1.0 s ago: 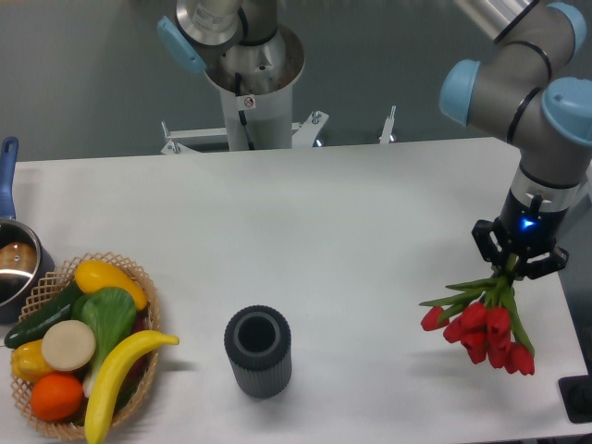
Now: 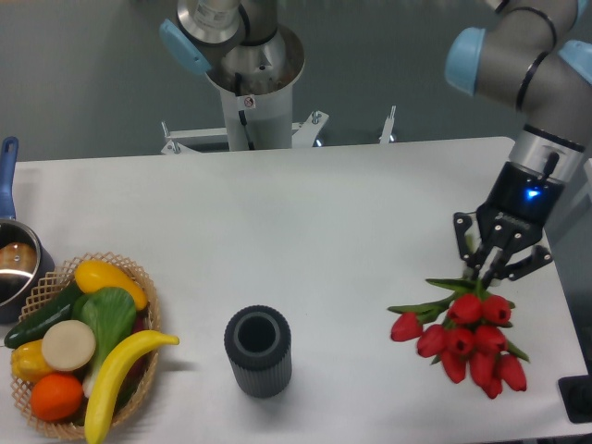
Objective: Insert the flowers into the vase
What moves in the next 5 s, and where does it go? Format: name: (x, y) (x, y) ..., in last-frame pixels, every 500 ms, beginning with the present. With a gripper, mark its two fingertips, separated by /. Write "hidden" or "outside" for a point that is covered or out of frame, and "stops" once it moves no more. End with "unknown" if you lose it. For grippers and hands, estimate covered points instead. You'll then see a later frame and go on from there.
red tulip bouquet: (463, 332) (421, 339) (390, 321) (306, 314) (254, 312) (242, 318) (235, 323) (225, 335) (235, 313) stops
gripper: (473, 291)/(473, 291) (418, 309)/(418, 309) (392, 306)/(392, 306) (308, 303)/(308, 303) (262, 314)/(262, 314) (257, 318)/(256, 317) (248, 321)/(244, 316) (256, 336)/(234, 303) (291, 338)/(252, 288) (351, 314)/(304, 270) (456, 283)/(400, 256)

